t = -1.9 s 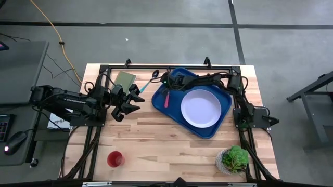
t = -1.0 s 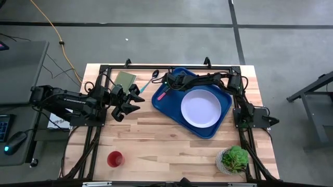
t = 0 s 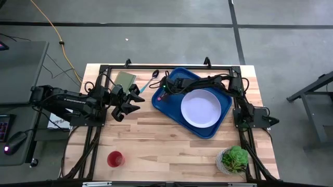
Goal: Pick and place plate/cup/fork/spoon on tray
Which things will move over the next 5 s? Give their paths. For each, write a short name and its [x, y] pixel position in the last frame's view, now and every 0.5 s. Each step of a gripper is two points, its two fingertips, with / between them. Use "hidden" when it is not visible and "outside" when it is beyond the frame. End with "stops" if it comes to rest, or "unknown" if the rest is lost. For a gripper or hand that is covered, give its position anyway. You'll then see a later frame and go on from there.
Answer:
pink-handled fork: [169, 92] [171, 93] [173, 95] stops
robot's left gripper: [144, 101]/[140, 107] [144, 101]/[140, 107] [144, 101]/[140, 107] [144, 101]/[140, 107] [145, 101]/[141, 108] [144, 101]/[140, 107] [144, 101]/[140, 107] [144, 101]/[140, 107] [144, 101]/[141, 107] [147, 84]/[151, 89] [147, 80]/[151, 83]
robot's right gripper: [167, 90]/[167, 90] [170, 92]/[170, 92] [171, 94]/[171, 94] [174, 93]/[174, 93] [184, 97]/[184, 97] [193, 106]/[193, 106] [189, 102]/[189, 102] [183, 100]/[183, 100] [181, 95]/[181, 95] [193, 95]/[193, 95] [189, 96]/[189, 96]

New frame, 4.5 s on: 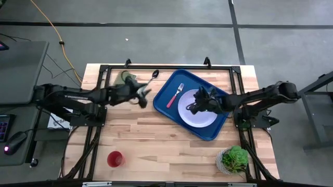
teal-handled spoon: [149, 82] [149, 82] [149, 82] [149, 82] [149, 82] [151, 81] [160, 84] [168, 91] stops
robot's left gripper: [147, 84]/[151, 89] [147, 80]/[151, 83] [150, 78]/[154, 81] [148, 78]/[152, 81] [151, 80]/[151, 81] [152, 75]/[152, 75] [166, 88]/[166, 88] [169, 88]/[169, 88] stops

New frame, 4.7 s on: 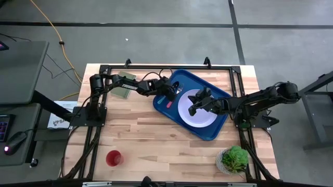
robot's left gripper: [170, 89]/[171, 90] [170, 85]/[171, 86] [159, 74]/[161, 78] [135, 96]/[135, 100] [132, 110]/[131, 112] [125, 105]/[125, 105] [120, 100]/[120, 100] stops
robot's right gripper: [188, 97]/[188, 97] [188, 97]/[188, 97] [188, 97]/[188, 97] [187, 97]/[187, 97] [187, 97]/[187, 97] [187, 97]/[187, 97] [186, 97]/[186, 97] [181, 97]/[181, 97] [165, 105]/[165, 105] [157, 105]/[157, 105] [154, 107]/[154, 107]

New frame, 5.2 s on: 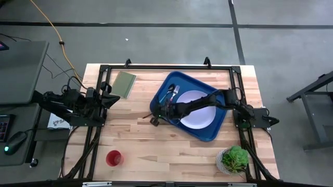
blue tray: [190, 106] [185, 111] [184, 119] [185, 124] stops
lavender plate: [196, 110] [193, 114] [192, 122] [193, 126] stops
pink-handled fork: [172, 98] [166, 106] [164, 119] [165, 126] stops
teal-handled spoon: [165, 96] [160, 104] [157, 118] [157, 126] stops
robot's left gripper: [120, 98]/[120, 98] [120, 98]/[120, 98] [120, 98]/[120, 98] [120, 98]/[120, 98] [120, 98]/[120, 98] [120, 98]/[120, 98] [120, 98]/[120, 98] [128, 102]/[128, 102] [131, 103]/[131, 103] [137, 128]/[135, 135] [117, 147]/[114, 155]
robot's right gripper: [153, 111]/[153, 111] [153, 124]/[153, 124] [157, 140]/[157, 140] [160, 150]/[160, 150] [139, 149]/[139, 147] [129, 165]/[128, 154] [123, 155]/[124, 146] [140, 140]/[140, 133] [185, 113]/[185, 113] [192, 113]/[192, 113] [191, 115]/[191, 115]

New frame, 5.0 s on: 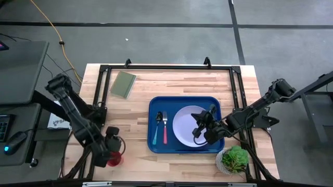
red cup: [114, 158] [116, 158] [124, 152] [152, 128] [171, 103] [172, 95] [172, 87] [173, 84] stops
robot's left gripper: [117, 147]/[114, 155] [118, 148]/[115, 156] [123, 149]/[123, 149] [151, 119]/[151, 119] [167, 95]/[167, 95] [171, 80]/[171, 80] [168, 80]/[168, 80] [169, 81]/[169, 81] [168, 79]/[170, 82] [166, 68]/[170, 72] [159, 71]/[161, 78]
robot's right gripper: [191, 115]/[191, 115] [191, 115]/[191, 115] [191, 115]/[191, 115] [192, 113]/[192, 113] [196, 107]/[197, 107] [203, 102]/[203, 101] [203, 102]/[203, 102] [202, 102]/[202, 102] [202, 102]/[202, 102] [201, 102]/[201, 102] [185, 96]/[188, 94]

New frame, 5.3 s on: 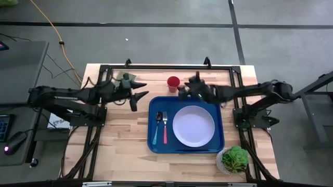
lavender plate: [194, 126] [194, 126] [194, 126] [194, 126] [194, 126] [194, 126] [188, 131] stops
red cup: [173, 85] [173, 85] [173, 85] [189, 84] [204, 90] [212, 102] [207, 107] stops
robot's left gripper: [147, 84]/[149, 91] [144, 92]/[145, 99] [144, 94]/[145, 100] stops
robot's right gripper: [177, 88]/[184, 85] [175, 80]/[183, 77] [176, 80]/[183, 78] [187, 80]/[187, 79] [209, 86]/[209, 86] [221, 101]/[221, 101] [210, 105]/[210, 105] [213, 106]/[213, 106] [212, 104]/[213, 104] [212, 101]/[218, 99] [199, 95]/[203, 91]

